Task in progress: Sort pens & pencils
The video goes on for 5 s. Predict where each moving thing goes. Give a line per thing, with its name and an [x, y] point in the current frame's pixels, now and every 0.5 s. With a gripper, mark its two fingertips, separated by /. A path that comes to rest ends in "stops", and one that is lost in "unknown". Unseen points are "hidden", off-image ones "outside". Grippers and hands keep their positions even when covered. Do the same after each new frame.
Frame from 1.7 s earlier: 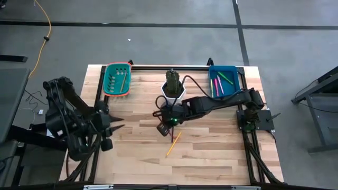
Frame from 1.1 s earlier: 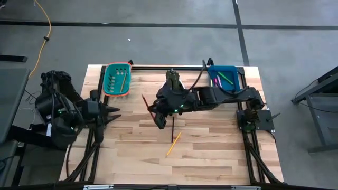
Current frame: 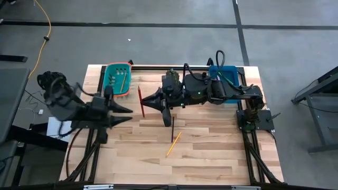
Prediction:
red pencil: [141, 102] [142, 108] [142, 109] [142, 110] [142, 112] [142, 113] [142, 112] [141, 111] [137, 106] [124, 88] [114, 78]
robot's left gripper: [134, 112]/[133, 117] [137, 110]/[137, 115] [142, 112]/[142, 117] [144, 115]/[144, 120] [145, 116]/[145, 121] [146, 119]/[146, 120] [146, 119]/[146, 120] [146, 119]/[146, 119] [143, 112]/[143, 113] [128, 90]/[128, 90] [118, 82]/[118, 83]
robot's right gripper: [142, 103]/[142, 103] [142, 108]/[142, 108] [142, 111]/[142, 111] [142, 111]/[142, 111] [142, 113]/[142, 112] [142, 113]/[142, 113] [142, 113]/[142, 113] [142, 113]/[142, 109] [146, 109]/[146, 103] [170, 104]/[170, 98] [181, 96]/[182, 90]

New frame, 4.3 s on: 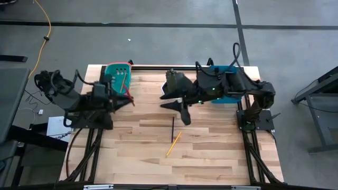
red pencil: [129, 95] [116, 79] [112, 76] [105, 72] [109, 77] [114, 78] [118, 79] stops
robot's left gripper: [134, 99]/[134, 100] [120, 83]/[120, 84] [116, 80]/[116, 81] [108, 75]/[109, 76] [110, 80]/[111, 80] [113, 84]/[113, 84] [120, 82]/[120, 82] [119, 77]/[119, 77] [118, 80]/[119, 81] [117, 83]/[117, 84] [117, 84]/[118, 84]
robot's right gripper: [160, 106]/[160, 100] [180, 99]/[181, 93] [185, 91]/[186, 85] [195, 90]/[197, 85] [195, 99]/[195, 95] stops

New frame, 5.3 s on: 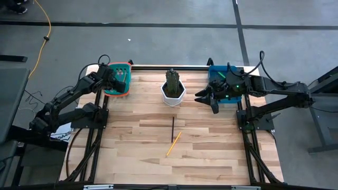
robot's left gripper: [117, 84]/[119, 84] [124, 78]/[126, 79] [128, 86]/[129, 88] [137, 102]/[137, 103] [150, 118]/[151, 120] [162, 128]/[163, 129] [158, 135]/[159, 136] [160, 143]/[161, 144] [164, 146]/[164, 147] [167, 151]/[167, 152] [166, 153]/[167, 154]
robot's right gripper: [194, 100]/[195, 96] [194, 100]/[195, 96] [194, 100]/[195, 96] [195, 103]/[195, 99] [197, 107]/[198, 102] [200, 111]/[200, 107] [190, 129]/[190, 125] stops

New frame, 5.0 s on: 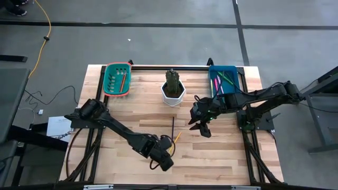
yellow pencil: [174, 144] [174, 144] [174, 144] [174, 144] [173, 144] [173, 144] [173, 144] [175, 147] [184, 159] [194, 172] [194, 172]
robot's left gripper: [166, 153]/[167, 154] [167, 154]/[168, 155] [166, 153]/[167, 154] [166, 155]/[167, 156] [165, 155]/[166, 156] [165, 155]/[166, 156] [166, 155]/[167, 157] [167, 153]/[167, 155] [167, 154]/[168, 155] [167, 154]/[168, 155] [170, 139]/[171, 140]

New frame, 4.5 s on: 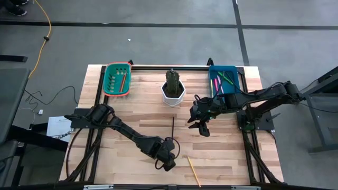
robot's left gripper: [167, 154]/[168, 155] [170, 139]/[171, 140] [159, 121]/[159, 123] [122, 130]/[122, 133] [103, 128]/[103, 131] [97, 128]/[96, 131] [97, 126]/[96, 128] [97, 127]/[96, 130] [95, 130]/[95, 132] stops
robot's right gripper: [189, 128]/[188, 123] [191, 135]/[189, 131] [187, 144]/[185, 140] [171, 150]/[171, 147] [176, 165]/[178, 162] [176, 170]/[179, 167] [190, 170]/[194, 168] [188, 180]/[191, 179] [192, 177]/[196, 176] [190, 182]/[193, 180] [193, 177]/[196, 175]

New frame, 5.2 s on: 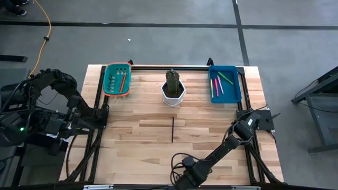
robot's right gripper: [191, 177]/[195, 175] [191, 172]/[194, 171] [192, 171]/[195, 169] [197, 164]/[200, 162] [204, 157]/[207, 156] [199, 163]/[202, 162] [193, 164]/[196, 163] [192, 167]/[195, 166] stops

